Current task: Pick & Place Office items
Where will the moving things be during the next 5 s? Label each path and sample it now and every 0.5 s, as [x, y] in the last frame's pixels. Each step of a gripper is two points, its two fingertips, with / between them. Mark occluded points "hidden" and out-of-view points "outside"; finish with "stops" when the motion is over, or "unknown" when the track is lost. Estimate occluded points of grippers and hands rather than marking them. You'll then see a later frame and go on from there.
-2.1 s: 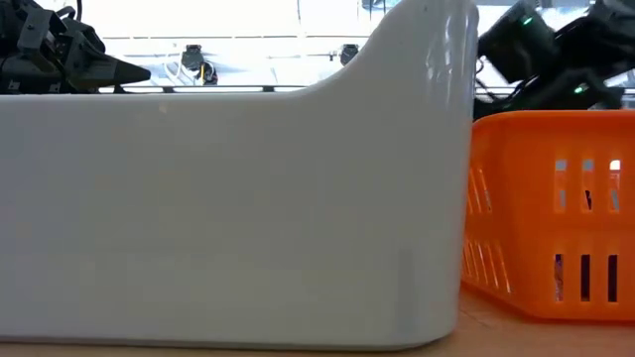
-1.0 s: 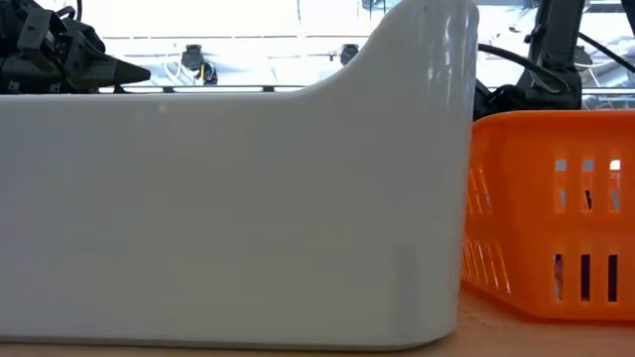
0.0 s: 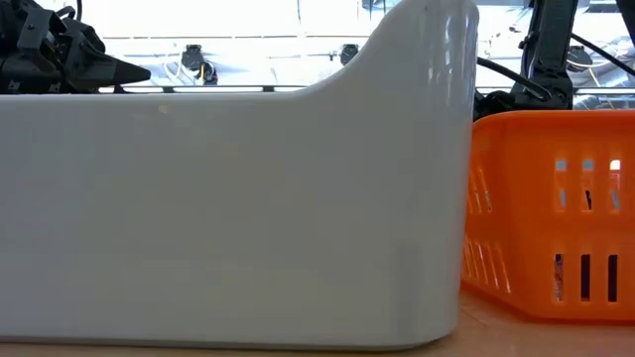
right gripper: [417, 230]/[409, 234] [417, 231]/[409, 235] [417, 231]/[409, 235] [417, 231]/[409, 235] [416, 229]/[408, 233] [413, 217]/[405, 222] [409, 206]/[402, 210] [409, 191]/[402, 197] [421, 173]/[414, 179] [447, 157]/[439, 164] [456, 141]/[450, 150]

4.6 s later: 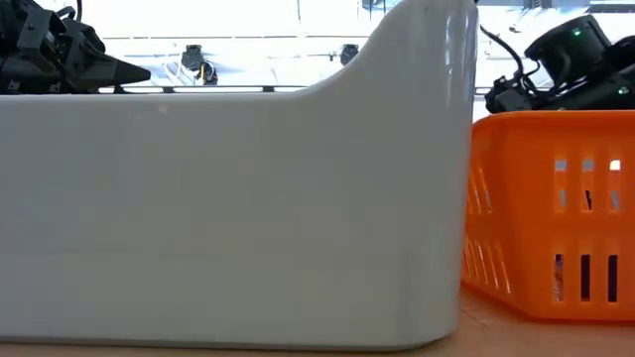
black and brown box: hidden hidden hidden [490, 96] [550, 28] [625, 2] hidden hidden hidden hidden [601, 77]
right gripper: [452, 154]/[444, 162] [457, 137]/[452, 147] [465, 117]/[462, 129] [484, 82]/[485, 103] [527, 14]/[536, 50] [610, 0]/[595, 14] outside outside outside outside [523, 57]/[556, 94]

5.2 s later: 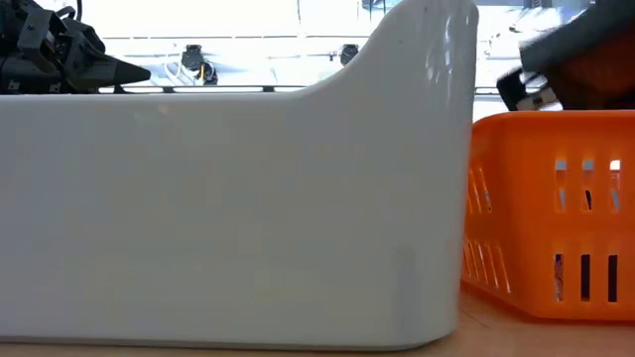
white plastic bin: [236, 206] [236, 206] [236, 206] [236, 206] [236, 206] [236, 206] [236, 206] [236, 206] [236, 206] [226, 206] [216, 206]
orange plastic basket: [558, 214] [562, 191] [566, 173] [561, 210] [561, 210] [560, 210] [560, 210] [560, 209] [560, 209] [552, 209] [545, 208]
right gripper: [523, 57]/[556, 94] [569, 61]/[575, 91] [605, 64]/[590, 89] [566, 104]/[532, 91] outside outside outside outside outside outside outside

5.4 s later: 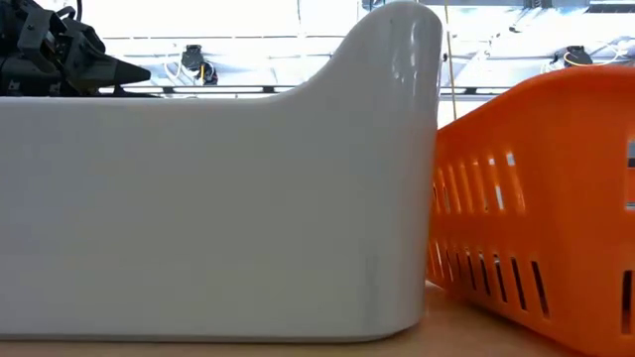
left gripper: [150, 72]/[148, 77] [150, 72]/[148, 77] [150, 72]/[148, 77] [150, 72]/[148, 77] [150, 72]/[148, 77] [150, 72]/[148, 77] [150, 72]/[148, 77] [150, 72]/[148, 77] [150, 72]/[148, 77] [158, 79]/[156, 83] [166, 85]/[164, 89]
right gripper: outside outside outside outside [571, 9]/[543, 37] [532, 14]/[516, 41] [482, 54]/[483, 69] [459, 75]/[464, 86] [443, 87]/[449, 97] stops

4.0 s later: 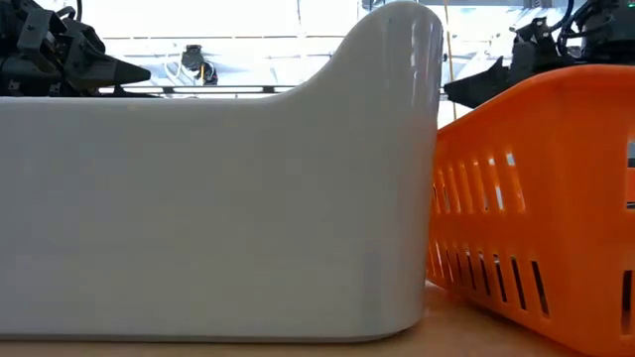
left gripper: [150, 72]/[148, 77] [158, 79]/[156, 83] [166, 85]/[164, 89] [175, 91]/[173, 95] [205, 121]/[202, 127] [236, 151]/[231, 159] [266, 180]/[260, 190] [261, 192]/[254, 200] [257, 204]/[249, 210] [253, 212]/[244, 217] [254, 208]/[244, 214]
right gripper: [443, 87]/[449, 97] [443, 88]/[447, 99] [443, 89]/[446, 100] [443, 90]/[444, 102] [443, 92]/[444, 104] [443, 94]/[444, 105] stops

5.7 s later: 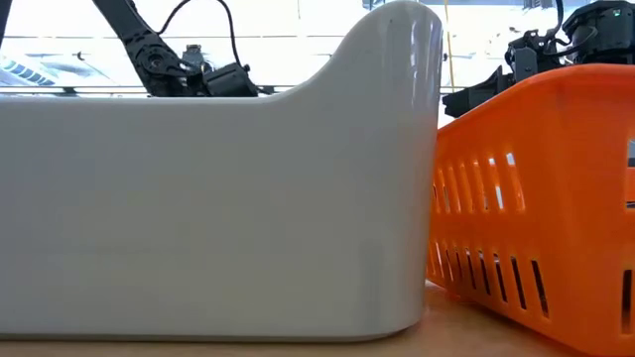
white plastic bin: [212, 206] [212, 206] [212, 206] [212, 206] [212, 206] [212, 206] [212, 206] [211, 205] [206, 193] [206, 202] [207, 207]
red box: hidden hidden hidden [256, 61] hidden hidden [146, 83] hidden hidden hidden hidden
left gripper: [256, 202]/[244, 208] [259, 147]/[246, 156] [261, 92]/[247, 103] [263, 59]/[248, 71] outside outside [157, 54]/[151, 84] [161, 108]/[167, 129] [161, 141]/[180, 162] [162, 130]/[179, 132] [122, 108]/[185, 90]

